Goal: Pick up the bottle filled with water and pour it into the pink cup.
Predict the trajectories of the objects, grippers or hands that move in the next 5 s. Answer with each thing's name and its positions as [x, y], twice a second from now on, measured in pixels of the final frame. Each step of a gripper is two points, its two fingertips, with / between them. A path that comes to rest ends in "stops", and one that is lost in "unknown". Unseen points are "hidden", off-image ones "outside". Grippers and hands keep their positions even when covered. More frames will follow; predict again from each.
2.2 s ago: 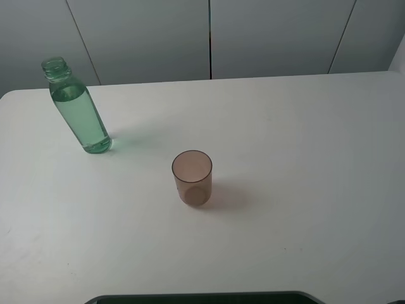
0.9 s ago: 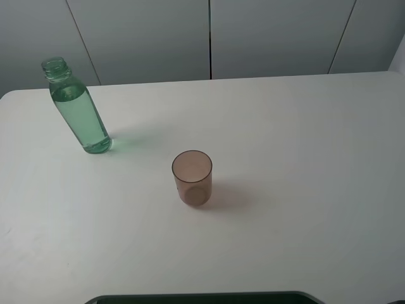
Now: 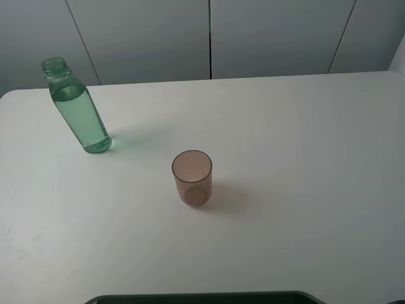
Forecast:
green transparent water bottle: [77, 106] [77, 106] [77, 106] [77, 106] [77, 106] [77, 106] [78, 106] [81, 105] [85, 106] [88, 106] [104, 90]
robot gripper: outside outside [29, 98]/[0, 92] [50, 115]/[3, 103] [74, 113]/[31, 100] [95, 112]/[52, 100] [104, 103]/[63, 90] [106, 100]/[69, 86] [109, 101]/[74, 86] [112, 102]/[79, 85] [129, 90]/[99, 71]

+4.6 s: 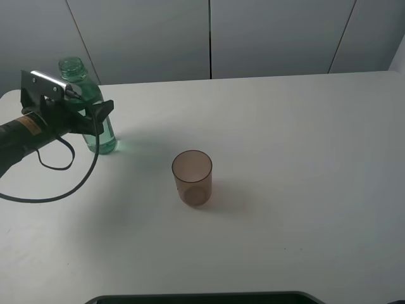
green transparent water bottle: [89, 106] [108, 86] [128, 65] [164, 79] [182, 89] [186, 92] [186, 93] [185, 95] [185, 96] [185, 96] [190, 97]
robot gripper: [113, 103]/[80, 85] [133, 86]/[103, 68] [153, 70]/[127, 50] [185, 94]/[166, 61] [198, 110]/[189, 70] [198, 113]/[200, 74] [197, 113]/[203, 75] [193, 114]/[205, 78] [191, 115]/[205, 79] [191, 114]/[207, 80] [194, 116]/[211, 83]

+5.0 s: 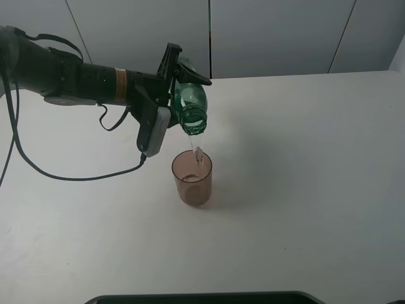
green transparent water bottle: [190, 98] [189, 94] [189, 94] [189, 92] [189, 90] [190, 87] [192, 70] [169, 44] [115, 31] [99, 47] [100, 77]
robot gripper: [194, 116]/[211, 83] [194, 113]/[209, 79] [194, 113]/[209, 79] [194, 111]/[209, 78] [194, 109]/[209, 76] [197, 106]/[211, 72] [206, 88]/[211, 50] [192, 54]/[177, 20] [138, 22]/[107, 12] [124, 39]/[86, 36] [128, 79]/[89, 76]

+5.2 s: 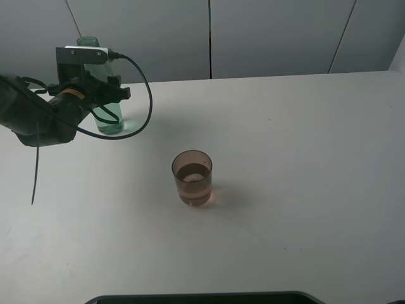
robot gripper: [129, 92]/[90, 89] [129, 92]/[88, 89] [128, 88]/[84, 84] [125, 77]/[78, 73] [121, 61]/[71, 56] [117, 39]/[65, 35] [109, 13]/[56, 6] [68, 13]/[21, 5] [48, 37]/[13, 31] [28, 61]/[5, 57] [16, 75]/[0, 73]

